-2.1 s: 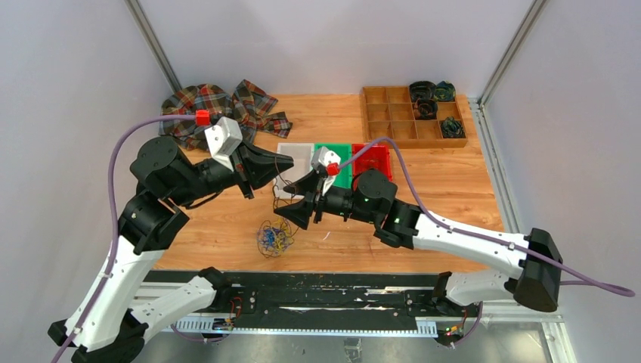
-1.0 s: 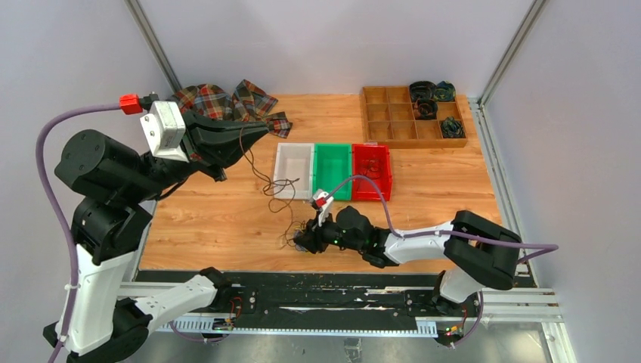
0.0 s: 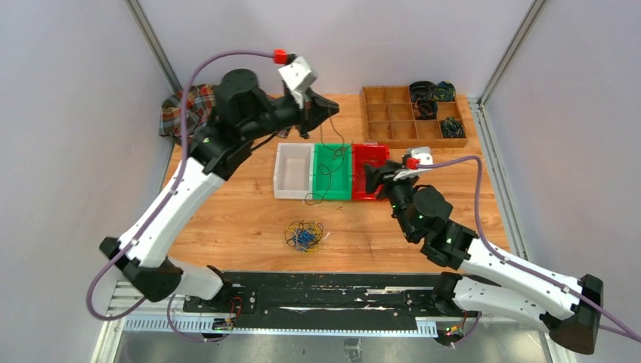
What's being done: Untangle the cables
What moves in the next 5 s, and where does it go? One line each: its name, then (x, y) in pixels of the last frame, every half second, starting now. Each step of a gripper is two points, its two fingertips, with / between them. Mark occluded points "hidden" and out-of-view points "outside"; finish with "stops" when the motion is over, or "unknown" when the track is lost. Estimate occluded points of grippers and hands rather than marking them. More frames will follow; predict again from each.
tangled cable bundle: (304, 236) (304, 236) (304, 236) (304, 236) (304, 236) (304, 236) (304, 236) (301, 227) (298, 219) (306, 233) (308, 221)
dark brown cable: (329, 163) (365, 157) (372, 162) (371, 170) stops
yellow cable: (306, 236) (306, 236) (306, 236) (306, 236) (306, 236) (306, 236) (306, 236) (302, 225) (299, 215) (303, 226) (302, 205)
blue cable: (303, 238) (303, 238) (303, 238) (303, 238) (303, 238) (303, 238) (303, 238) (300, 228) (296, 219) (305, 233) (307, 222)
blue cable: (303, 238) (303, 238) (303, 238) (303, 238) (303, 238) (303, 238) (303, 238) (300, 228) (296, 219) (305, 233) (307, 222)
robot's left gripper: (339, 108)/(339, 108) (376, 103)/(376, 103) (381, 128)/(381, 128) (368, 141)/(370, 145) (360, 131)/(370, 156) (295, 189)/(301, 213) (291, 213)/(294, 229) (292, 219)/(292, 219) (295, 190)/(295, 190) (292, 192)/(292, 192) (298, 186)/(298, 186)
robot's right gripper: (366, 163)/(384, 159) (409, 166)/(426, 169) (422, 171)/(439, 176) (421, 173)/(438, 177) (408, 171)/(426, 174) (378, 184)/(395, 184) (367, 198)/(381, 196) (362, 212)/(377, 207) (323, 217)/(339, 202) (297, 200)/(311, 185) (282, 197)/(296, 182)

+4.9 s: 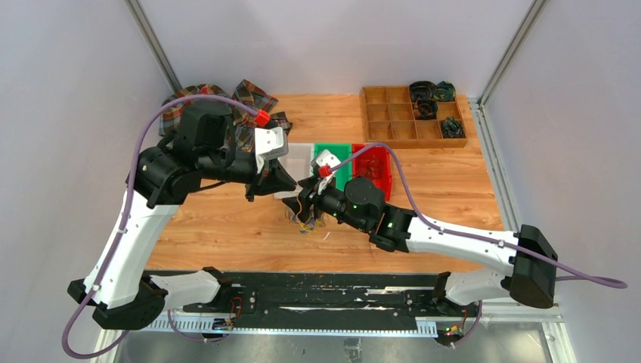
tangled cable bundle: (306, 218) (314, 237) (321, 257) (318, 260) (308, 249) (309, 247) (310, 245) stops
yellow cable: (302, 210) (300, 182) (298, 154) (294, 137) (287, 129) (282, 113) (277, 96) (275, 92) (278, 118) (307, 148) (325, 162)
blue cable: (306, 219) (312, 238) (319, 257) (316, 259) (306, 248) (306, 242) (306, 236) (310, 238) stops
blue cable: (306, 219) (313, 240) (320, 262) (317, 263) (306, 250) (306, 246) (307, 243) (311, 243) stops
robot's left gripper: (297, 187)/(297, 187) (296, 164)/(296, 164) (281, 114)/(281, 114) (268, 86)/(268, 86) (272, 90)/(272, 90) (266, 82)/(266, 82) (254, 54)/(254, 54) (228, 14)/(228, 14) (286, 91)/(286, 91) (301, 111)/(301, 111) (329, 130)/(329, 130)
robot's right gripper: (283, 199)/(296, 183) (299, 214)/(309, 204) (319, 238)/(333, 227) (314, 215)/(333, 200) (283, 201)/(299, 176) (284, 194)/(289, 187) (308, 221)/(309, 221) (322, 234)/(323, 233) (330, 212)/(347, 202) (363, 192)/(383, 188) (379, 187)/(398, 187)

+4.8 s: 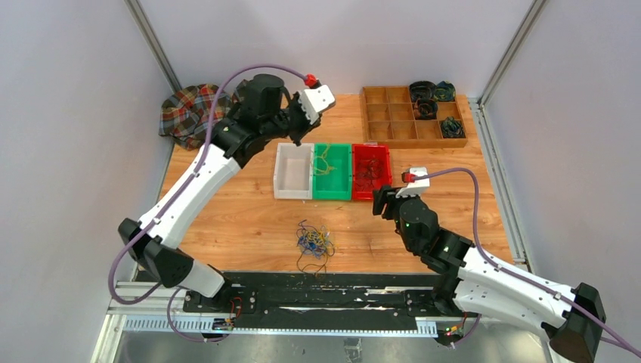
tangled cable bundle: (314, 245) (314, 245) (314, 245) (314, 245) (314, 245) (314, 245) (314, 245) (315, 243) (316, 236) (316, 226) (316, 226)
yellow cable: (322, 160) (330, 165) stops
blue cable: (312, 241) (312, 241) (312, 241) (312, 241) (312, 241) (312, 241) (312, 241) (316, 237) (318, 230) (315, 222) (320, 217)
blue cable: (314, 244) (314, 244) (314, 244) (314, 244) (314, 244) (314, 244) (314, 244) (314, 243) (314, 237) (314, 228) (317, 229)
robot's left gripper: (321, 123)/(321, 123) (335, 137)/(335, 137) (335, 156)/(335, 156) (332, 149)/(335, 162) (325, 136)/(331, 162) (309, 204)/(308, 227) (325, 213)/(321, 235) (328, 229)/(328, 230) (327, 204)/(327, 204) (325, 194)/(325, 194) (324, 199)/(324, 199)
robot's right gripper: (375, 189)/(394, 188) (383, 187)/(402, 187) (384, 187)/(402, 187) (383, 184)/(401, 184) (384, 185)/(403, 184) (376, 192)/(396, 190) (370, 211)/(385, 207) (371, 213)/(383, 210) (351, 210)/(370, 203) (323, 208)/(341, 193) (315, 197)/(331, 184)

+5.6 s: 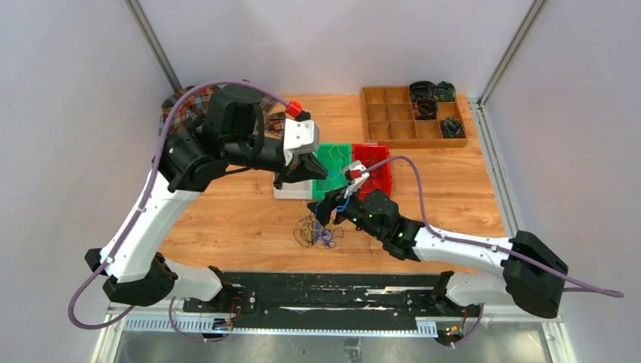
blue cable: (330, 212) (327, 196) (326, 176) (324, 160) (321, 154) (312, 157) (302, 161) (295, 160) (290, 171) (294, 173) (296, 178)
blue cable: (320, 235) (316, 235) (310, 232) (307, 229) (311, 232) (315, 233) (319, 235) stops
robot's left gripper: (328, 176)/(328, 176) (325, 144)/(325, 144) (317, 130)/(317, 130) (318, 130)/(318, 130) (311, 120)/(311, 120) (276, 74)/(276, 74) (309, 131)/(309, 131) (303, 135)/(303, 135) (297, 145)/(297, 145) (295, 152)/(295, 152) (289, 151)/(297, 169)
robot's right gripper: (308, 204)/(323, 195) (318, 215)/(332, 208) (330, 201)/(349, 191) (298, 192)/(316, 174) (306, 208)/(314, 201) (318, 228)/(329, 221) (325, 209)/(345, 199) (353, 199)/(375, 193) (362, 198)/(384, 193) (365, 200)/(388, 195) (367, 202)/(390, 197)

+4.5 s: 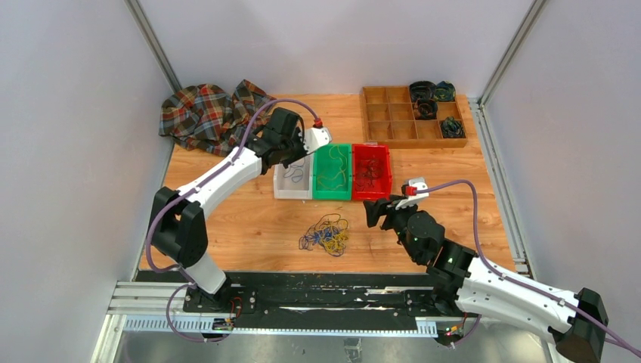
robot's left gripper: (294, 153)/(294, 153) (288, 150)/(297, 170) (296, 138)/(307, 163) (317, 222)/(316, 246) (315, 232)/(314, 240) (314, 230)/(314, 230) (318, 209)/(318, 209) (317, 207)/(317, 207) (316, 207)/(316, 207) (315, 207)/(315, 207) (318, 200)/(318, 200)
robot's right gripper: (365, 200)/(388, 195) (367, 203)/(390, 197) (370, 205)/(392, 199) (366, 214)/(386, 208) (367, 218)/(382, 212) (369, 217)/(378, 214) (337, 208)/(357, 196) (317, 216)/(334, 200) (315, 207)/(329, 196) stops

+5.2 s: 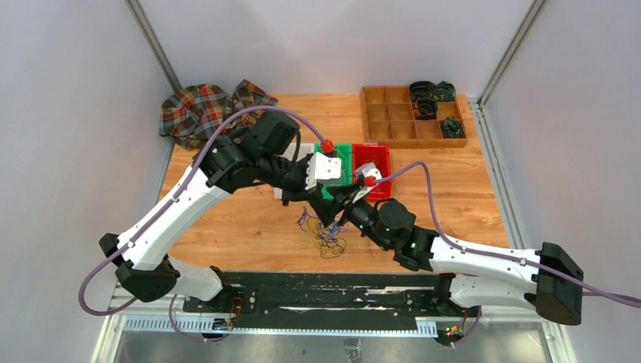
tangled cable bundle: (324, 233) (328, 230) (330, 238) (332, 246) (333, 251) (333, 251) (333, 251) (333, 251) (333, 251) (332, 249) (330, 244)
blue cable: (319, 223) (315, 203) (305, 189) (294, 175) (289, 167) (292, 172) (296, 183) hidden hidden hidden hidden
robot's left gripper: (322, 200)/(322, 200) (324, 178)/(324, 178) (311, 126)/(311, 126) (308, 146)/(308, 146) (296, 139)/(296, 139) (294, 141)/(295, 144) (295, 133)/(303, 154) (313, 214)/(312, 236) (325, 227)/(323, 242) (327, 224)/(327, 224) (325, 207)/(325, 207)
robot's right gripper: (310, 199)/(325, 188) (312, 201)/(321, 196) (329, 220)/(337, 216) (340, 214)/(352, 210) (353, 208)/(369, 204) (357, 207)/(372, 204) (358, 207)/(374, 204) (361, 214)/(377, 210) (365, 217)/(379, 214) (365, 218)/(379, 215) (334, 219)/(354, 208)

